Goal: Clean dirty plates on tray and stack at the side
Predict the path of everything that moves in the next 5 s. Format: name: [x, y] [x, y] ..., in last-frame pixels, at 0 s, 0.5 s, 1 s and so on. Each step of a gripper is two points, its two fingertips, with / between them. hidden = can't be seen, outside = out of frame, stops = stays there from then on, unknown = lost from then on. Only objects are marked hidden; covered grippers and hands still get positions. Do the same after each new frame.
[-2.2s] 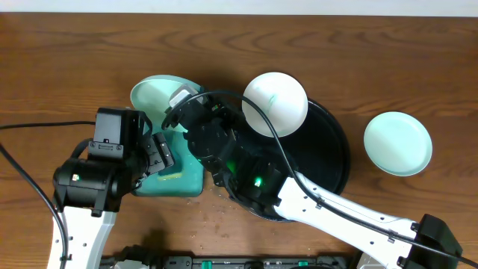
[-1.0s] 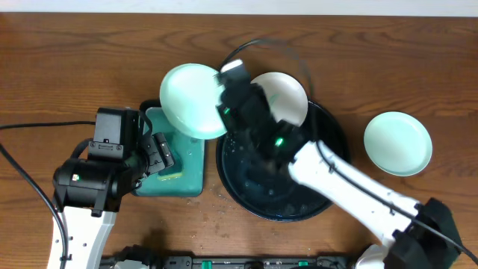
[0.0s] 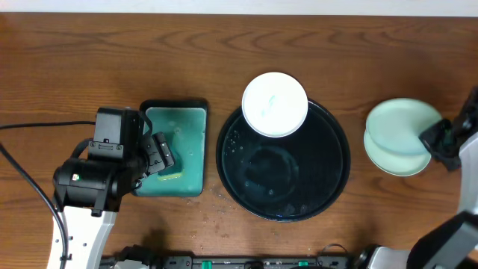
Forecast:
mint green plate: [404, 127] [400, 138] [398, 143] stops
white plate: [275, 105] [275, 105] [277, 104] [283, 104] [288, 126] [291, 157] [291, 157] [291, 157] [282, 160] [273, 163] [270, 164]
robot's left gripper: [133, 159]/[168, 148] [133, 159]/[168, 148] [133, 159]/[168, 148] [133, 159]/[168, 148] [133, 159]/[168, 148] [133, 159]/[168, 148] [134, 159]/[168, 148] [133, 159]/[168, 148] [133, 159]/[168, 148] [134, 155]/[168, 144] [147, 160]/[172, 153]
robot's right gripper: [435, 151]/[435, 151] [380, 105]/[392, 115] [291, 107]/[305, 107] [301, 113]/[314, 113] [308, 125]/[318, 128] [319, 134]/[319, 134] [307, 119]/[331, 113] [305, 133]/[306, 132] [304, 160]/[304, 160] [295, 160]/[303, 162] [301, 143]/[310, 142]

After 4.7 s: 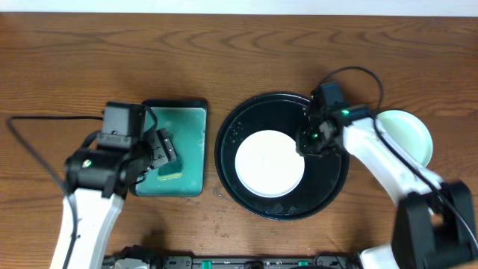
green and yellow sponge: [170, 166] [170, 166] [167, 173] [167, 164] [168, 168] [169, 173] [170, 159] [243, 143] [256, 157] [247, 160] [258, 160]
robot's left gripper: [136, 155]/[170, 144] [158, 157]/[176, 153] [165, 165]/[167, 165] [164, 154]/[171, 153] [163, 162]/[176, 160] [169, 164]/[170, 164] [169, 146]/[171, 146] [246, 138]/[248, 138] [262, 161]/[264, 161] [237, 155]/[239, 155] [271, 152]/[272, 152]
robot's right gripper: [297, 150]/[305, 151] [302, 147]/[311, 147] [308, 156]/[319, 157] [300, 155]/[311, 154] [299, 155]/[311, 154] [303, 152]/[314, 152] [298, 158]/[302, 158] [299, 159]/[299, 159] [299, 161]/[299, 161] stops

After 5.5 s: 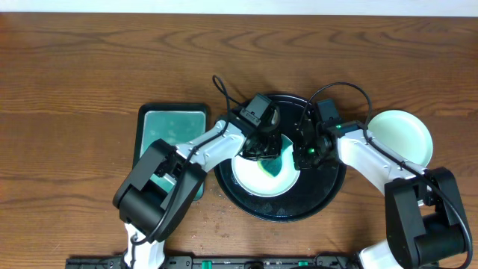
green and yellow sponge: [273, 158] [264, 157] [254, 156] [249, 155] [265, 154] [254, 156] [253, 158] [278, 176] [244, 173] [203, 166] [165, 159]
robot's left gripper: [280, 159]/[282, 159] [272, 180]/[274, 180] [237, 159]/[239, 159] [255, 145]/[258, 145] [278, 151]/[280, 151] [243, 149]/[245, 149] [261, 152]/[263, 152] [281, 175]/[282, 175] [237, 170]/[239, 170] [208, 149]/[210, 149] [155, 152]/[160, 151]

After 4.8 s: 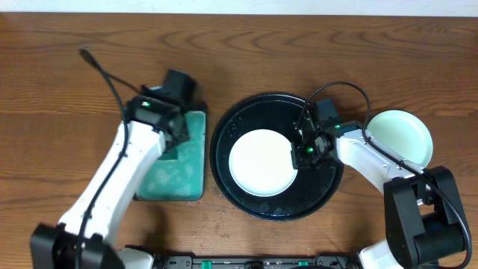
white plate: [263, 163] [264, 163] [264, 163] [264, 163] [264, 163] [259, 156] [225, 125] [176, 109] [171, 105] [166, 100] [167, 99]
green and yellow sponge: [169, 150] [161, 173] stops
robot's left gripper: [161, 137]/[165, 136] [151, 154]/[173, 147] [136, 155]/[168, 145] stops
robot's right gripper: [296, 162]/[296, 162] [297, 163]/[297, 163] [274, 101]/[274, 101] [299, 139]/[311, 138] [295, 157]/[298, 157] [294, 156]/[294, 156] [258, 106]/[258, 106] [209, 91]/[209, 91] [203, 82]/[203, 82] [198, 82]/[198, 82] [199, 82]/[199, 82]

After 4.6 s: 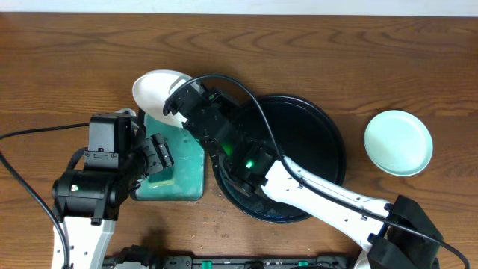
white plate: [167, 99] [167, 99] [167, 99] [169, 99] [173, 93] [261, 100] [349, 106] [403, 134] [399, 143] stops
robot's right gripper: [199, 82]/[199, 82] [199, 82]/[199, 82] [199, 82]/[199, 82] [200, 82]/[200, 82] [201, 78]/[201, 78] [236, 83]/[236, 83] [369, 87]/[369, 87] [435, 155]/[435, 156] [392, 114]/[402, 124] [324, 132]/[355, 124] [342, 144]/[385, 134]

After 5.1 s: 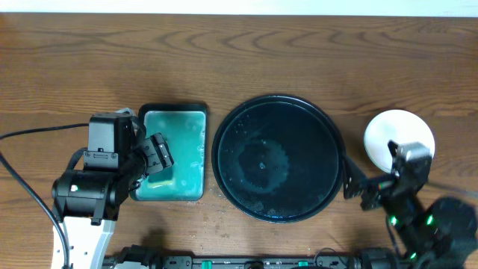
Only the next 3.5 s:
robot's left gripper: [136, 155]/[168, 146] [136, 155]/[168, 145] [136, 155]/[168, 145] [136, 155]/[168, 145] [127, 138]/[161, 135] [138, 155]/[169, 157] [145, 153]/[174, 155] [145, 153]/[174, 155]
robot's right gripper: [344, 153]/[388, 144] [337, 161]/[377, 155] [334, 156]/[373, 151] stops

